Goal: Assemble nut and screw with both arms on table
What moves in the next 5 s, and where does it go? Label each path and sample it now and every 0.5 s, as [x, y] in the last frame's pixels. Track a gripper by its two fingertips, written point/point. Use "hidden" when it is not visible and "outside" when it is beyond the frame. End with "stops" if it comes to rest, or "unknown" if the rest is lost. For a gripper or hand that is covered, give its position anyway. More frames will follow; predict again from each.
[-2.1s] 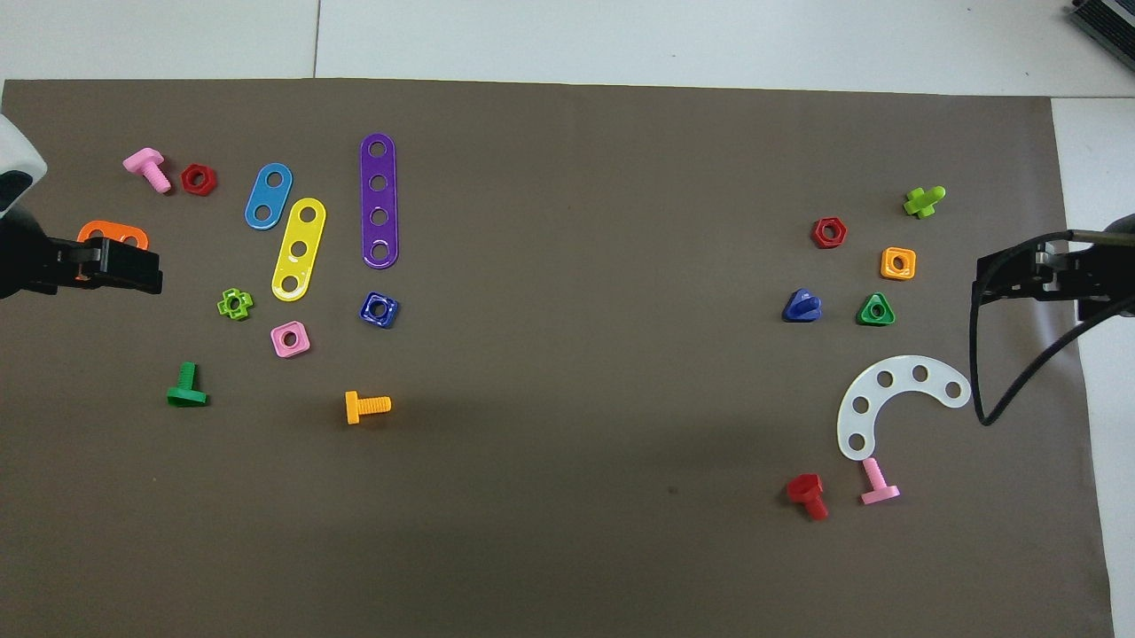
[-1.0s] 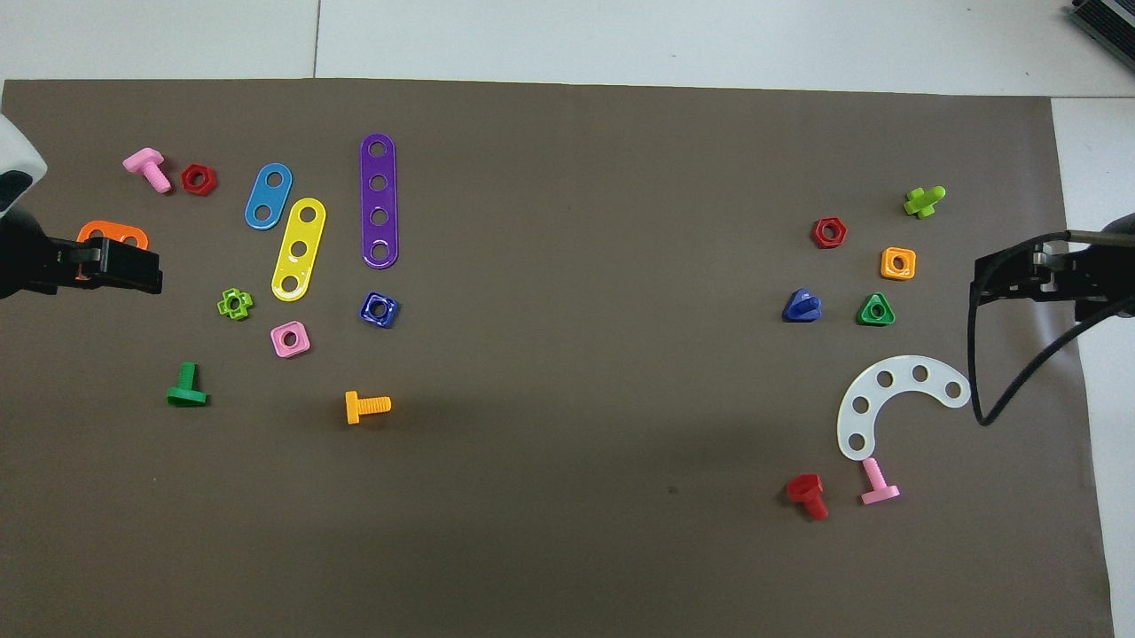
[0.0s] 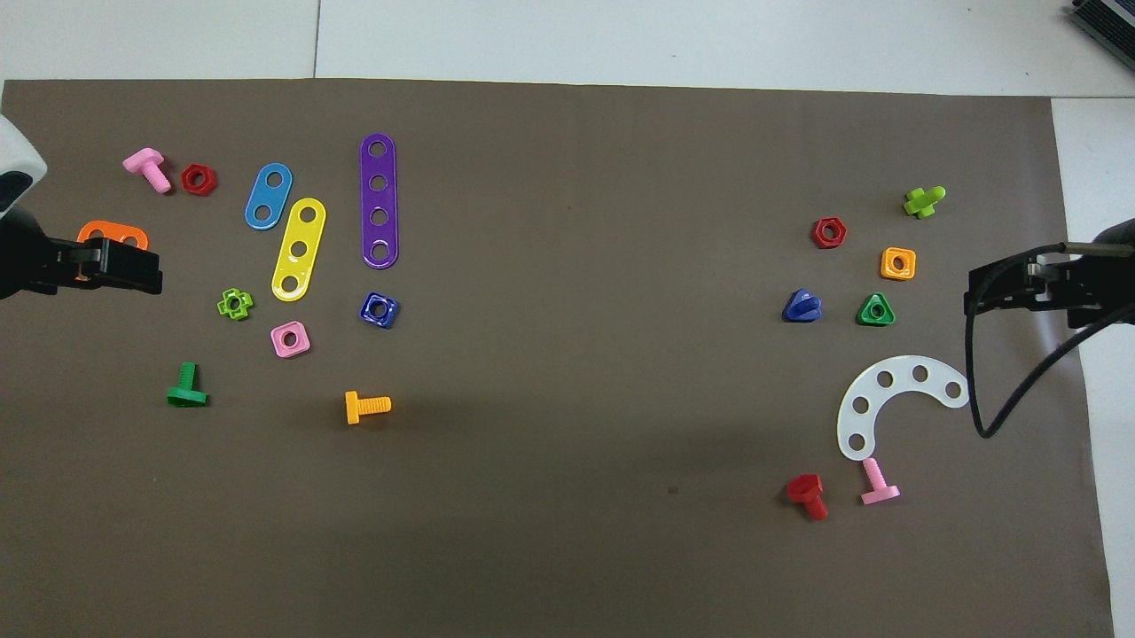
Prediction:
blue triangular-head screw: [802, 307] [802, 307] [802, 307] [802, 307] [802, 307] [802, 307] [802, 307] [803, 304] [763, 287] [720, 269] hidden
robot's left gripper: [147, 279]/[47, 281] [161, 280]/[61, 280] [164, 283]/[64, 280] [155, 301]/[59, 286] [183, 290]/[88, 283] [267, 265]/[186, 257] [335, 252]/[268, 244] [380, 276]/[324, 257] [382, 301]/[334, 277] [400, 315]/[355, 289] [398, 319]/[356, 294]
robot's right gripper: [1072, 315]/[973, 303] [1068, 306]/[971, 294] [1053, 300]/[957, 289] [961, 284]/[882, 282] [870, 286]/[805, 296] [841, 299]/[798, 307] [828, 303]/[799, 309] [817, 308]/[806, 310] [809, 294]/[797, 296] [681, 280]/[668, 281] [580, 290]/[568, 290]

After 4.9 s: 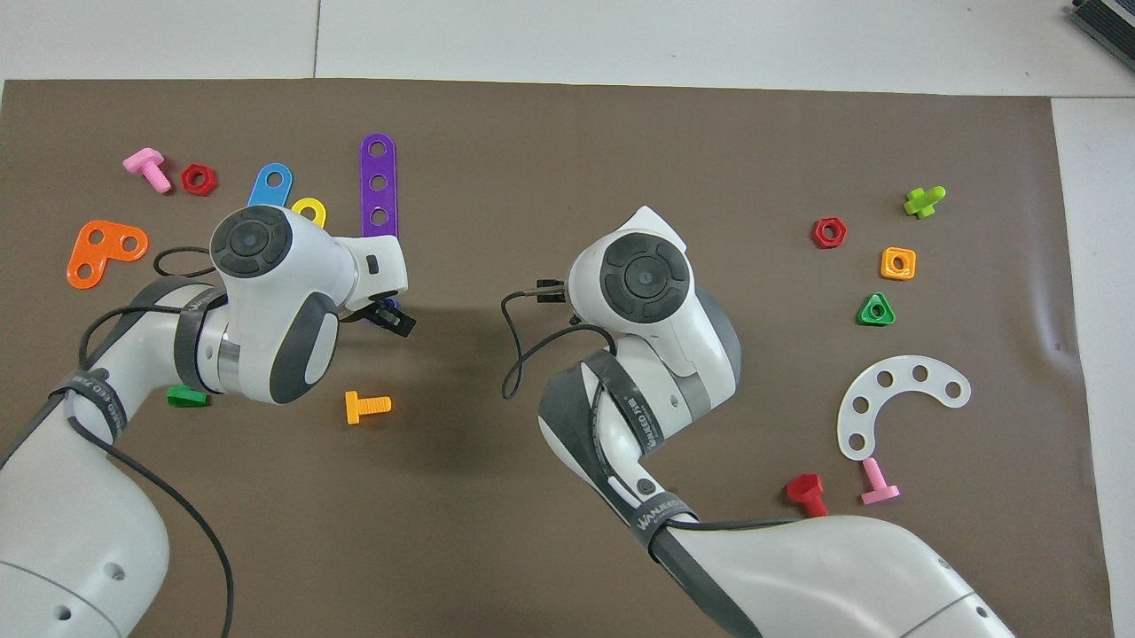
blue square nut: [378, 310] [378, 310] [387, 298] [396, 287] [419, 279] [500, 280] [549, 278] [573, 288] stops
robot's left gripper: [398, 317]/[356, 292] [396, 320]/[358, 297] [389, 315]/[364, 300] [388, 299]/[361, 286] [434, 274]/[403, 270] [513, 278]/[480, 277] [563, 271]/[530, 273] [586, 285]/[553, 286] stops
robot's right gripper: [590, 290]/[578, 290] [580, 298]/[555, 298] [665, 253]/[597, 246] [887, 208]/[809, 188] [1076, 267]/[979, 249] [1111, 293]/[1009, 279] [1103, 300]/[1002, 286] stops

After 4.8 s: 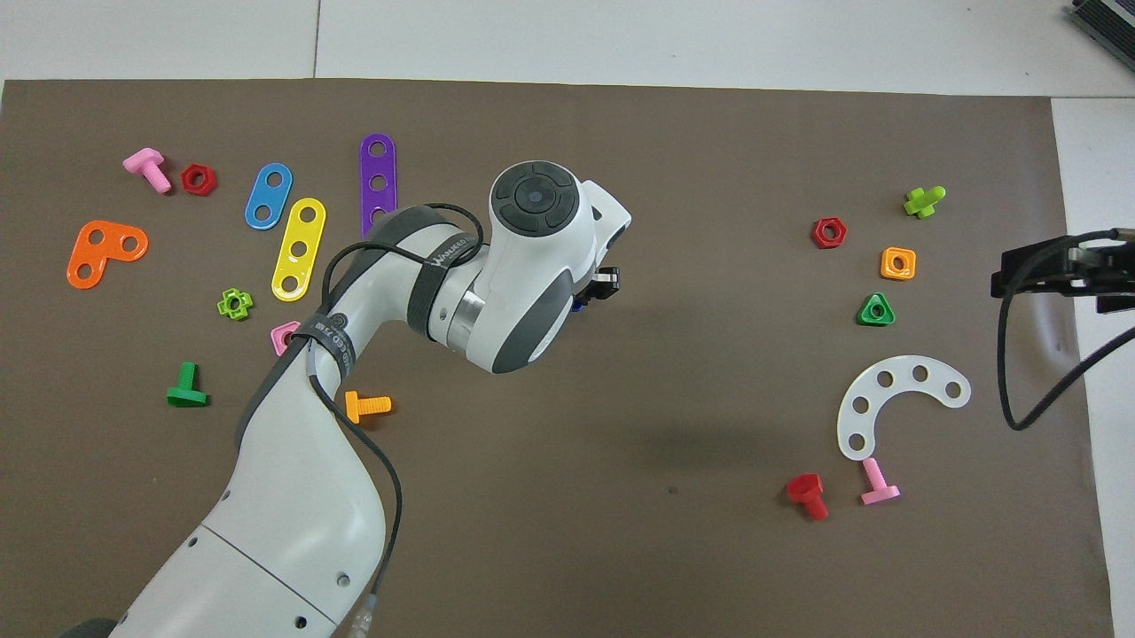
robot's left gripper: [582, 293]/[550, 294] [578, 283]/[547, 285] [577, 284]/[547, 287] [575, 287]/[544, 289] [581, 281]/[530, 285] [535, 241]/[482, 250] [353, 168]/[294, 179] [231, 175]/[168, 181] [200, 243]/[130, 247] [174, 296]/[89, 300] [176, 292]/[82, 292]

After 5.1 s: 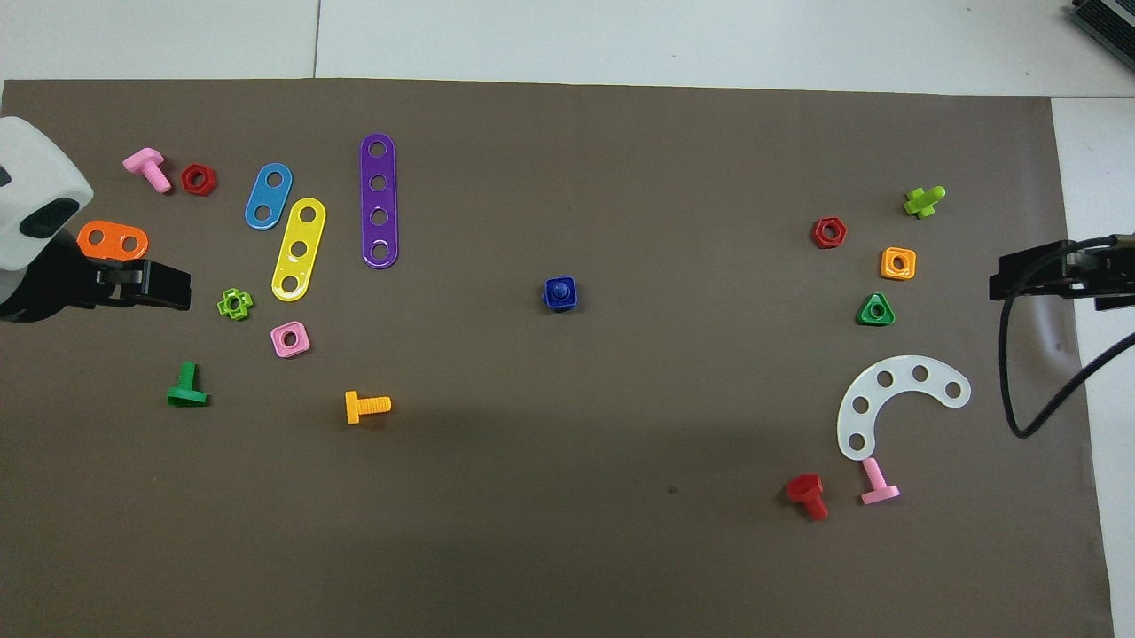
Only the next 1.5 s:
robot's left gripper: [174, 288]/[78, 289] [120, 278]/[19, 282] [138, 274]/[37, 275] [143, 277]/[43, 276]

